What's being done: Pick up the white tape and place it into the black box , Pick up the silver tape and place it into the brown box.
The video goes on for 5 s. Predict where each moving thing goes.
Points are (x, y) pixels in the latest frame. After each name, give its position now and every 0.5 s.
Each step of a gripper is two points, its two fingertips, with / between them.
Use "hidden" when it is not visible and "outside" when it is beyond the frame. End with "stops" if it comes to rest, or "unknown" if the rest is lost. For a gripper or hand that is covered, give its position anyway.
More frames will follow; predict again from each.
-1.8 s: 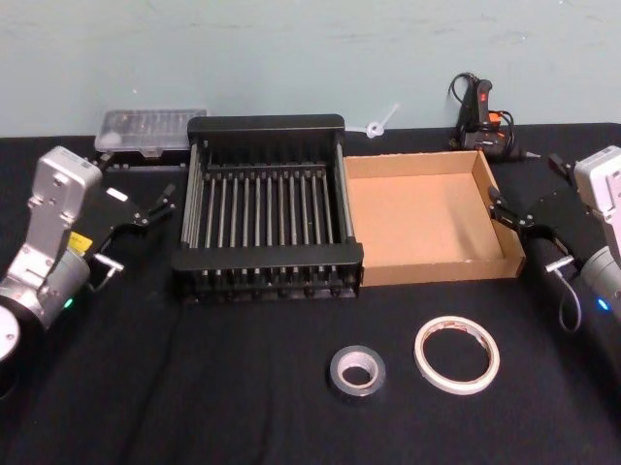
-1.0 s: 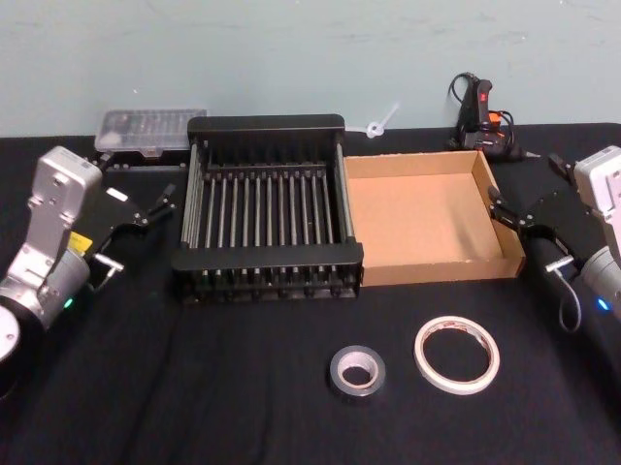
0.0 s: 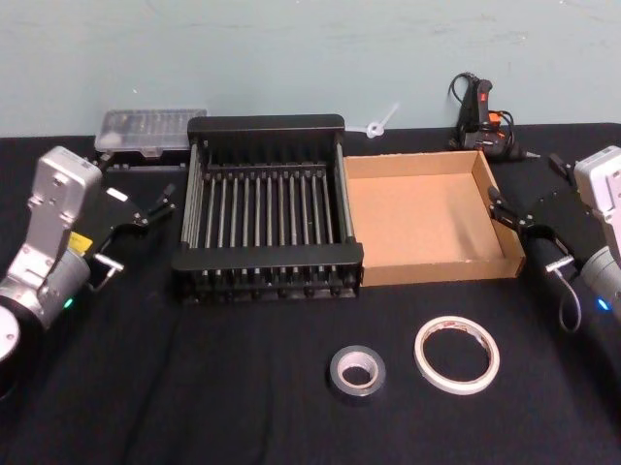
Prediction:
robot's right gripper: (493, 187)/(549, 159) (493, 187)/(549, 159) (494, 185)/(551, 157) (494, 186)/(550, 159) (487, 195)/(542, 166) (475, 213)/(528, 182) (467, 239)/(518, 206) (461, 273)/(510, 241) (457, 301)/(504, 268) (453, 322)/(498, 288) (454, 336)/(497, 302)

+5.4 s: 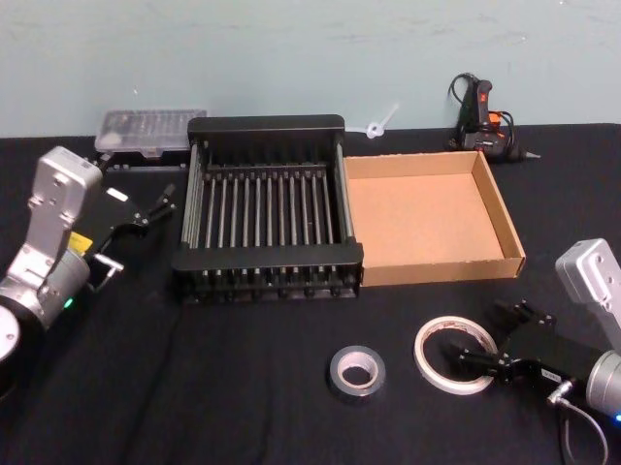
robot's right gripper: (452, 342)/(494, 307) (450, 340)/(492, 306) (449, 337)/(490, 304) (447, 338)/(488, 305) (445, 339)/(486, 307) (445, 339)/(486, 306) (447, 336)/(483, 308) (458, 328)/(474, 316) (466, 325)/(471, 321) stops

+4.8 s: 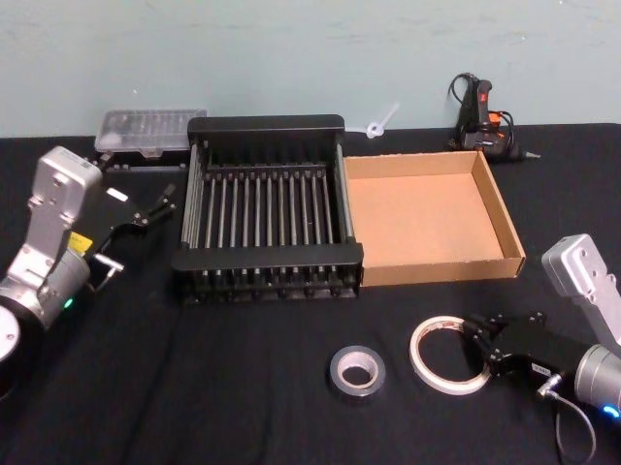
white tape roll: (451, 356) (451, 350) (453, 323) (451, 291) (435, 263) (420, 240) (399, 226) (371, 213) (342, 201) (313, 197) (299, 194)
robot's right gripper: (466, 325)/(471, 321) (467, 319)/(471, 315) (470, 297)/(474, 294) (469, 261)/(474, 257) (454, 231)/(459, 228) (438, 209)/(443, 205) (413, 193)/(418, 189) (386, 181)/(390, 177) (355, 169)/(359, 164) (319, 160)/(323, 156) (303, 161)/(306, 156)

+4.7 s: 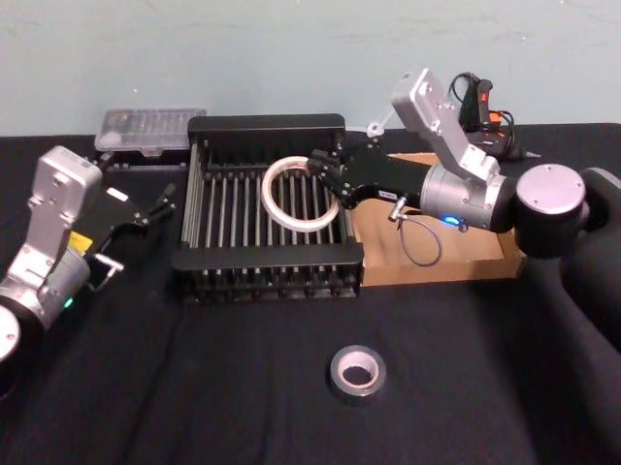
white tape roll: (301, 195) (298, 194) (296, 208) (297, 231) stops
robot's right gripper: (310, 161)/(313, 157) (303, 160)/(307, 155) (302, 162)/(308, 154) (293, 172)/(313, 143) (291, 177)/(320, 135) (308, 167)/(341, 124) (351, 197)/(385, 151) (372, 252)/(406, 206) (377, 305)/(408, 259) (370, 336)/(398, 289) (365, 360)/(392, 313)

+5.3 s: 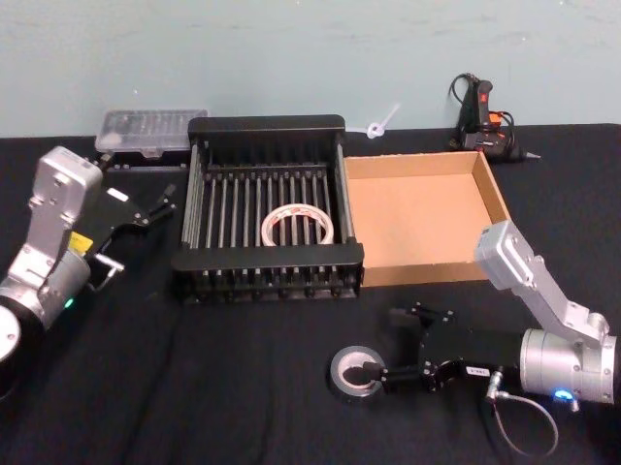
silver tape roll: (357, 374) (357, 374) (357, 374) (357, 374) (357, 374) (357, 374) (358, 374) (361, 372) (363, 371) (364, 372) (376, 356)
robot's right gripper: (363, 365)/(389, 318) (359, 371)/(385, 324) (356, 367)/(381, 321) (352, 367)/(377, 322) (350, 368)/(376, 323) (350, 369)/(375, 324) (350, 367)/(374, 325) (356, 355)/(368, 335) (362, 349)/(367, 341) (362, 349)/(367, 342) (375, 333)/(379, 325)

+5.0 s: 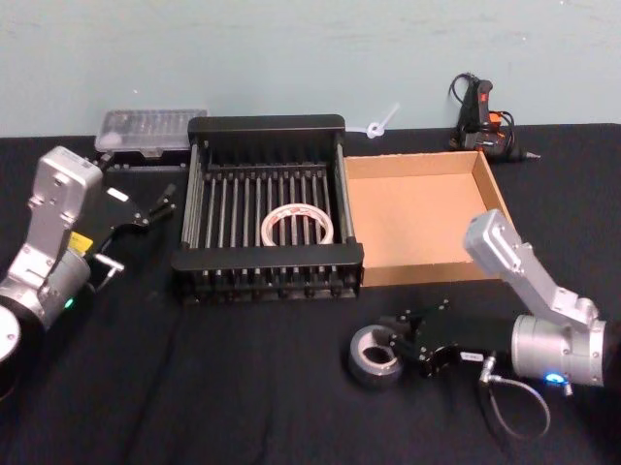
silver tape roll: (376, 356) (418, 291) (423, 260) (427, 230) (429, 214) (427, 220) (431, 226) stops
robot's right gripper: (375, 333)/(379, 325) (422, 268)/(428, 261) (441, 223)/(448, 217) (438, 199)/(445, 194) (434, 194)/(440, 190) (432, 196)/(442, 189) (422, 202)/(449, 183) (417, 207)/(455, 179) (434, 183)/(482, 158) (470, 180)/(527, 164) (482, 194)/(541, 181)

